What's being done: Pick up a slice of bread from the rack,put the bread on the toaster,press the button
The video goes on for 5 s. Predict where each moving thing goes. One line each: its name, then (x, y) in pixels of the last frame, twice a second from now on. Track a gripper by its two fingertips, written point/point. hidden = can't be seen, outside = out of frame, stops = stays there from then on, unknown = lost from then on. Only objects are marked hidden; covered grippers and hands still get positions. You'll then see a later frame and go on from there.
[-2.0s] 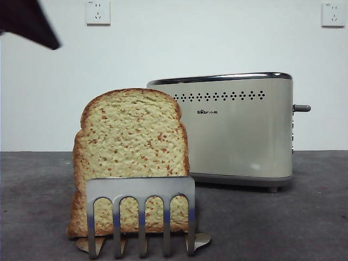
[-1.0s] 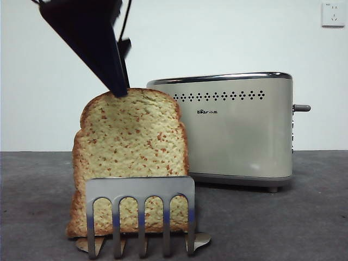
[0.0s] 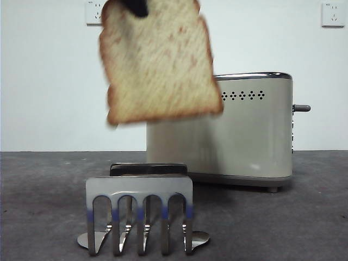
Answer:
slice of bread: (159, 54) (192, 5) (203, 23) (209, 38) (208, 39) (209, 37) (211, 34) (212, 34) (209, 40) (212, 63) (216, 88)
left gripper: (142, 15)/(143, 12) outside outside (200, 20)/(200, 17) (198, 22)/(199, 20) (198, 19)/(199, 17) (197, 10)/(198, 8) (198, 11)/(200, 9) (197, 24)/(198, 21) (202, 46)/(203, 44) (208, 62)/(210, 61)

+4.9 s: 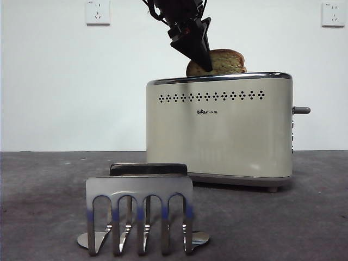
slice of bread: (216, 89) (215, 86) (215, 87) (215, 88) (215, 99) (215, 108) (215, 111) (215, 113) (215, 113) (215, 113) (214, 95)
gray toaster lever: (302, 110) (302, 110) (302, 110) (302, 112) (301, 123) (301, 134) (301, 140) (301, 142) (301, 142) (301, 142) (302, 118)
left gripper: (209, 71)/(210, 69) (205, 31)/(206, 33) outside outside outside outside outside outside outside outside outside
right gripper: outside outside (312, 64)/(311, 62) (303, 97)/(303, 95) (297, 118)/(296, 116) (296, 129)/(295, 127) (298, 134)/(297, 132) (297, 137)/(296, 135) (297, 137)/(297, 135) (299, 137)/(298, 135) (303, 113)/(303, 111)

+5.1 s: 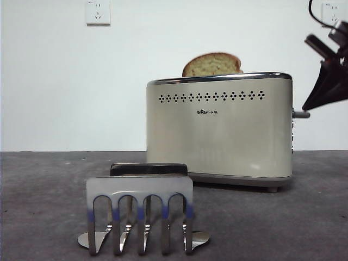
right gripper: (304, 110)/(303, 108) (331, 20)/(330, 17) outside outside outside outside outside outside outside outside outside

